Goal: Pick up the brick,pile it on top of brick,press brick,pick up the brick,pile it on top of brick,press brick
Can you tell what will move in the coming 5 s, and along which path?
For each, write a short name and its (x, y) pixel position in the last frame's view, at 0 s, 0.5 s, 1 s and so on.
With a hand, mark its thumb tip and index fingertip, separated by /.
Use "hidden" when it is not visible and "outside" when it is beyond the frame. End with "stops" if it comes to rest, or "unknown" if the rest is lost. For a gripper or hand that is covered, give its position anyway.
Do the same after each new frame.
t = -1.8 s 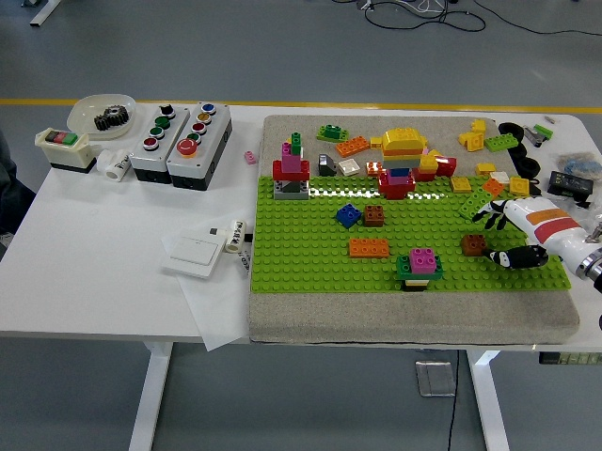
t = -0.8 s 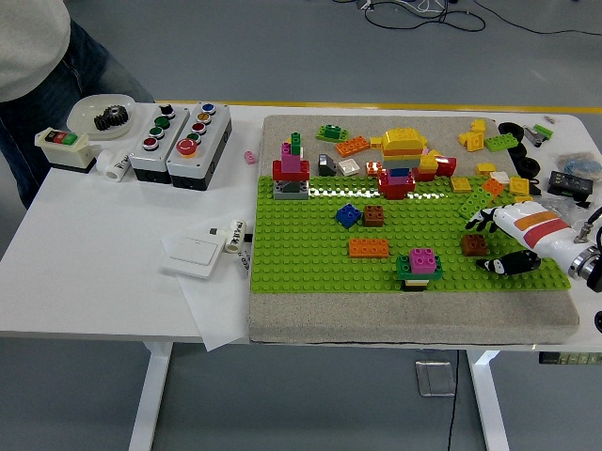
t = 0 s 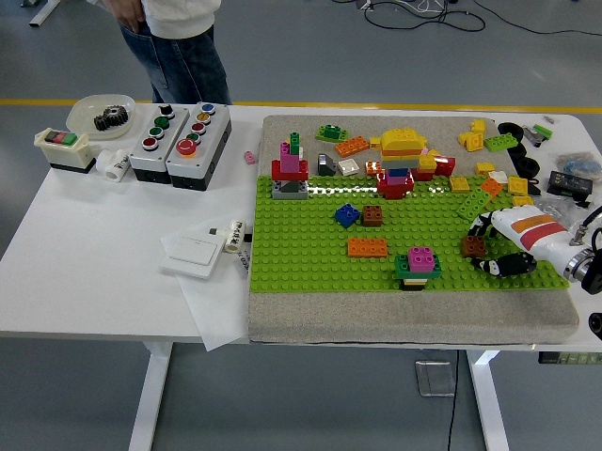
brown square brick: (473, 246) (475, 246) (479, 238) (471, 234) (434, 241) (424, 251) stops
white five-fingered robot hand: (471, 261)/(468, 235) (472, 260)/(471, 234) (473, 248)/(479, 226) (465, 244)/(472, 223) (431, 255)/(430, 228) (423, 266)/(419, 237) (428, 266)/(425, 238) (427, 269)/(424, 239) (426, 268)/(423, 238) stops
human hand with bracelet on the left: (141, 21)/(136, 33) (267, 45)/(259, 54) (344, 42)/(335, 49) (428, 27)/(420, 34) (493, 28)/(486, 35) (563, 54)/(555, 60) outside outside outside outside outside

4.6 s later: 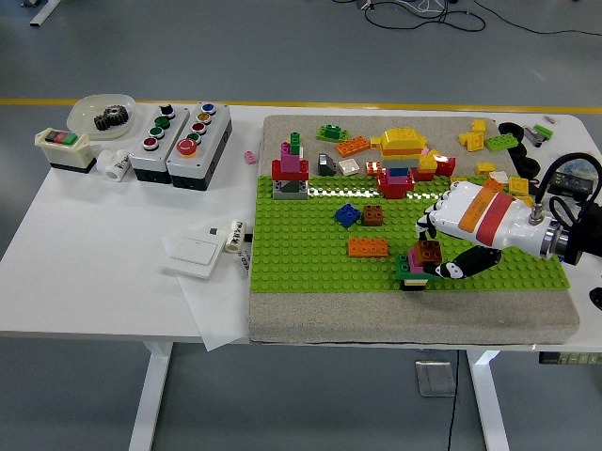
white five-fingered robot hand: (423, 269)/(420, 239) (422, 268)/(420, 239) (423, 269)/(421, 238) (424, 269)/(421, 238) (424, 270)/(419, 239) (422, 270)/(415, 241) (419, 271)/(410, 243) (416, 271)/(405, 242) (406, 256)/(386, 213) (427, 250)/(418, 201) (442, 251)/(443, 198)

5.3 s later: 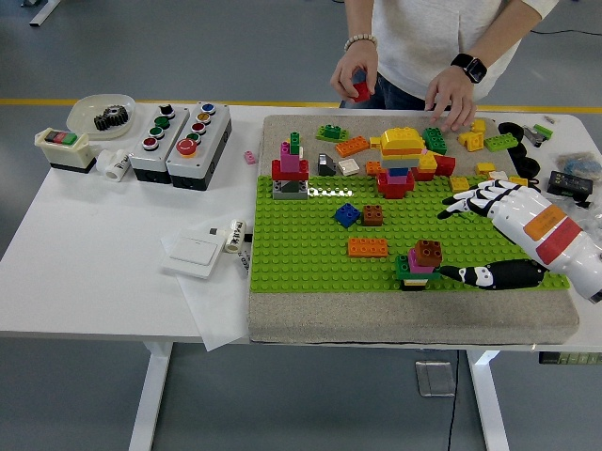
red brick: (360, 91) (364, 163) stops
white five-fingered robot hand: (436, 270)/(438, 217) (439, 286)/(437, 236) (434, 295)/(432, 245) (433, 296)/(431, 247) stops
human hand with watch on the right: (427, 109)/(432, 122) (443, 85)/(446, 89) (414, 58)/(416, 65) (410, 64)/(412, 70) outside outside (414, 73)/(416, 78) stops

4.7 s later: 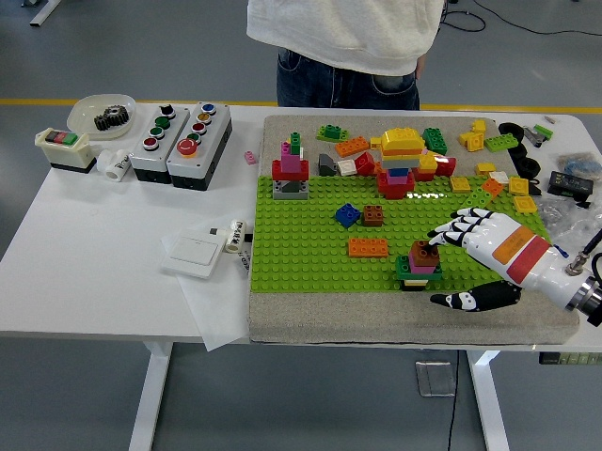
white five-fingered robot hand: (430, 299)/(426, 246) (433, 299)/(428, 247) (432, 301)/(427, 249) (432, 302)/(427, 250) (433, 295)/(429, 245) (449, 255)/(452, 208) (474, 214)/(483, 170) (512, 213)/(527, 166) (534, 194)/(552, 165) (566, 205)/(580, 171) (572, 210)/(582, 174)
human hand with watch on the right: (416, 75)/(418, 80) (416, 75)/(418, 80) (416, 75)/(418, 80) (416, 75)/(418, 80) (416, 74)/(418, 79) (387, 78)/(390, 81) (325, 75)/(330, 76) (190, 71)/(200, 71) (164, 40)/(170, 38) (204, 21)/(207, 25) (389, 89)/(384, 97)

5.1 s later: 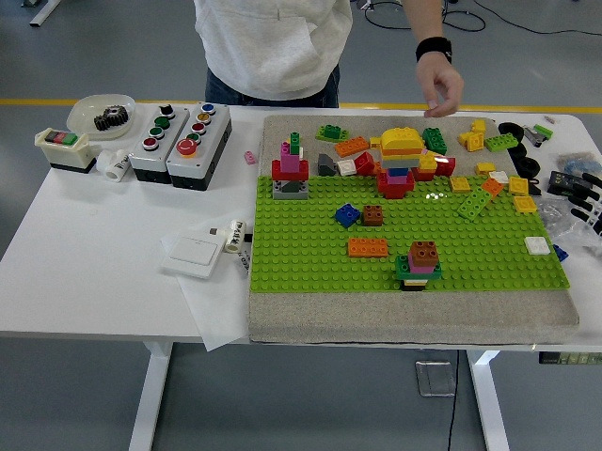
long orange brick: (368, 247) (368, 247) (442, 235) (478, 241) stops
long lime green brick: (474, 204) (474, 204) hidden (474, 204) (474, 201) (472, 199) (471, 195) (472, 192) (475, 179) (451, 176) (453, 178)
small orange brick: (492, 187) (492, 187) hidden hidden hidden hidden hidden hidden hidden (468, 174) (468, 177)
yellow square brick: (518, 186) (518, 186) (518, 186) hidden (518, 186) (513, 187) (512, 187) (512, 187) (510, 184) (503, 188) (503, 188)
white five-fingered robot hand: (571, 210)/(581, 175) (573, 213)/(584, 178) (577, 215)/(588, 179) (578, 219)/(588, 183) (581, 218)/(589, 183) (554, 194)/(574, 173) (528, 229)/(530, 194) (499, 252)/(487, 222) (488, 252)/(480, 223) (483, 256)/(475, 223) (479, 254)/(472, 221)
human hand with watch on the right: (433, 106)/(426, 116) (390, 215)/(385, 235) (447, 226)/(455, 245) (484, 226)/(498, 244) (472, 199)/(490, 217) (464, 190)/(484, 208) (462, 188)/(482, 204) (461, 186)/(483, 199) (462, 179)/(486, 189) (432, 148)/(457, 165) (420, 152)/(432, 175)
human hand with bracelet on the left: outside outside outside outside outside (181, 5)/(176, 12) (184, 12)/(180, 20) (187, 18)/(182, 26) stops

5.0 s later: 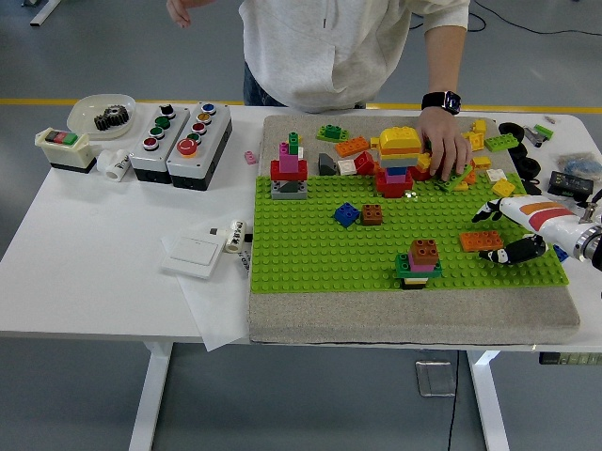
long orange brick: (481, 241) (481, 241) (482, 242) (482, 242) (482, 244) (481, 245) (481, 246) (481, 245) (481, 241) (483, 241) (478, 223)
white five-fingered robot hand: (479, 254)/(472, 221) (478, 253)/(474, 222) (471, 257)/(468, 226) (472, 259)/(470, 230) (472, 260)/(472, 232) (471, 259)/(473, 235) (471, 258)/(474, 235) (471, 255)/(475, 234) (470, 250)/(477, 231) (472, 247)/(478, 230) (468, 231)/(472, 212)
human hand with bracelet on the left: (189, 20)/(185, 28) (190, 20)/(185, 28) (191, 21)/(186, 29) (190, 21)/(186, 30) (189, 21)/(185, 30) (188, 20)/(184, 30) (186, 20)/(182, 30) (186, 23)/(183, 32) (189, 26)/(185, 35) (192, 29)/(189, 37) (200, 35)/(197, 43)

